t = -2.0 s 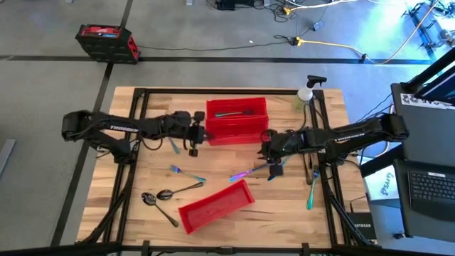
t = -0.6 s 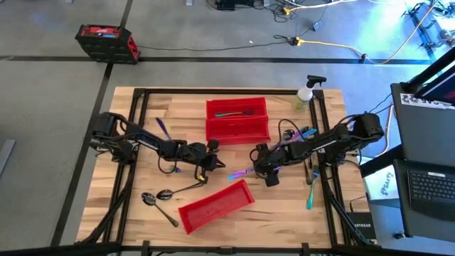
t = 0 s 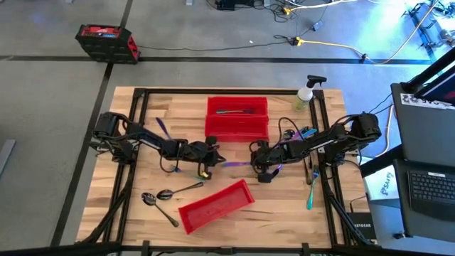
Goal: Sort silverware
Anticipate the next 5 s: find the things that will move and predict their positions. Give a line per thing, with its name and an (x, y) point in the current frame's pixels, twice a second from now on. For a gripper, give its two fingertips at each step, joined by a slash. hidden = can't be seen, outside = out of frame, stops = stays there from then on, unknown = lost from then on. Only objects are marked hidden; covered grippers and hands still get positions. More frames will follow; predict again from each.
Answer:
red plastic tray: (216, 206) (219, 209) (221, 212) stops
robot's left gripper: (226, 160)/(226, 160) (228, 166)/(228, 166) (232, 170)/(232, 170) (237, 166)/(237, 166) (232, 163)/(232, 163) (232, 164)/(232, 164) (231, 164)/(231, 164) (229, 164)/(229, 164) (229, 164)/(229, 164) (227, 164)/(227, 164) (225, 163)/(225, 163)
robot's right gripper: (251, 164)/(251, 164) (251, 164)/(251, 164) (251, 164)/(251, 164) (251, 164)/(251, 164) (251, 164)/(251, 164) (251, 165)/(251, 164) (250, 167)/(250, 161) (257, 168)/(257, 158) (259, 168)/(258, 158) (255, 167)/(255, 157) (246, 168)/(246, 158)

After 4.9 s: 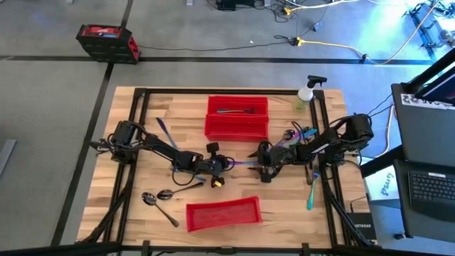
iridescent table knife: (242, 164) (238, 164) (235, 164) (232, 165) (229, 165) stops
robot's left gripper: (226, 163)/(226, 163) (223, 165)/(223, 165) (219, 166)/(219, 166) (214, 164)/(214, 164) (215, 165)/(215, 165) (215, 165)/(215, 165) (214, 165)/(214, 165) (214, 165)/(214, 165) (214, 165)/(214, 165) (215, 164)/(215, 164) (217, 154)/(217, 154)
robot's right gripper: (247, 168)/(247, 158) (246, 165)/(247, 155) (247, 165)/(247, 155) (243, 168)/(243, 155) (239, 171)/(239, 159) (243, 170)/(243, 161) stops

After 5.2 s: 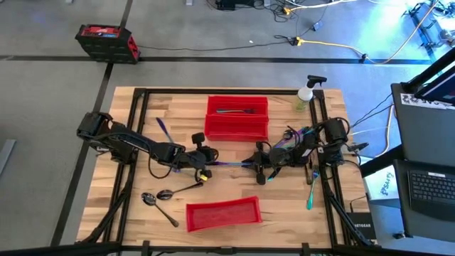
iridescent table knife: (227, 164) (225, 164) (218, 170) (213, 178) (219, 204) (221, 211) (222, 212) (222, 213) (222, 215) (222, 214) (220, 210)
robot's left gripper: (217, 152)/(217, 152) (216, 146)/(216, 146) (206, 132)/(206, 132) (181, 143)/(181, 143) (177, 149)/(177, 149) stops
robot's right gripper: (242, 165)/(242, 163) (241, 165)/(241, 163) (238, 172)/(238, 170) (226, 180)/(226, 177) (238, 207)/(238, 205) (237, 213)/(237, 210) (235, 213)/(235, 209) (232, 214)/(232, 204) (231, 202)/(230, 193) (232, 203)/(231, 198) (229, 200)/(229, 200)

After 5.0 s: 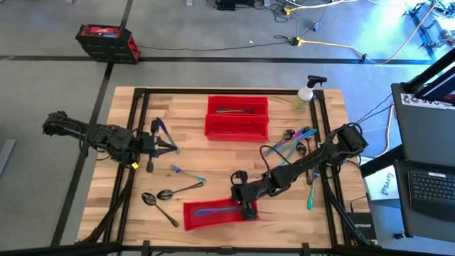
iridescent table knife: (220, 210) (221, 205) (218, 183) (219, 178) (221, 172) (222, 168) stops
red plastic tray: (221, 213) (221, 198) (218, 176) (221, 171) (224, 165) (227, 160) stops
robot's left gripper: (178, 149)/(178, 149) (177, 149)/(177, 149) (177, 148)/(177, 148) (177, 146)/(177, 146) (177, 144)/(177, 144) (177, 144)/(177, 144) (176, 148)/(176, 148) (176, 149)/(176, 149) (179, 134)/(179, 134) (194, 93)/(194, 93) (205, 78)/(205, 78)
robot's right gripper: (229, 200)/(229, 200) (229, 187)/(229, 187) (226, 165)/(226, 165) (229, 152)/(229, 152) (234, 152)/(234, 152) (235, 153)/(235, 151) (235, 155)/(236, 148) (235, 149)/(235, 141) (228, 134)/(228, 125) (239, 101)/(239, 94) (244, 88)/(245, 81)

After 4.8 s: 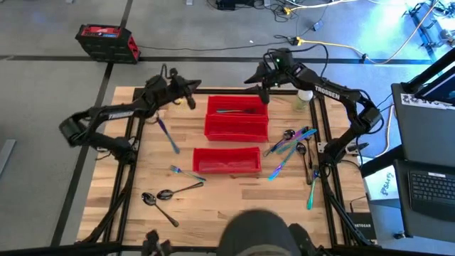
robot's left gripper: (202, 82)/(202, 82) (206, 73)/(206, 73) (208, 72)/(208, 72) (209, 72)/(209, 72) (210, 71)/(210, 71) (215, 96)/(215, 96) (199, 135)/(199, 135) (186, 170)/(186, 170) (177, 195)/(177, 195) (161, 208)/(161, 208) (152, 210)/(152, 210)
robot's right gripper: (244, 90)/(244, 84) (246, 83)/(247, 76) (248, 77)/(250, 70) (248, 76)/(250, 69) (247, 80)/(248, 73) (245, 104)/(244, 98) (228, 142)/(227, 134) (222, 170)/(220, 160) (216, 178)/(212, 168) (190, 200)/(186, 191) (174, 206)/(171, 196)

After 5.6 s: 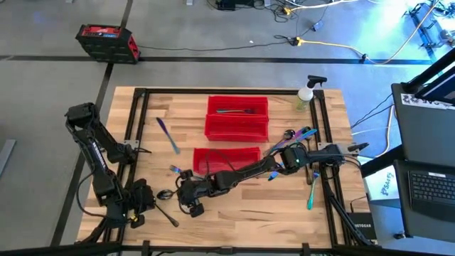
robot's left gripper: (155, 208)/(155, 208) (156, 204)/(156, 204) (160, 199)/(160, 199) (165, 198)/(165, 198) (165, 199)/(165, 199) (164, 199)/(164, 199) (164, 199)/(164, 199) (164, 199)/(164, 199) (166, 202)/(166, 202) (173, 201)/(173, 201) (170, 187)/(170, 187)
robot's right gripper: (179, 199)/(177, 190) (183, 196)/(182, 187) (183, 197)/(182, 191) (183, 197)/(182, 191) (182, 196)/(181, 190) (178, 194)/(177, 192) (180, 195)/(179, 192) (180, 193)/(180, 193) (181, 194)/(181, 194) (181, 196)/(181, 196) (189, 188)/(189, 188)

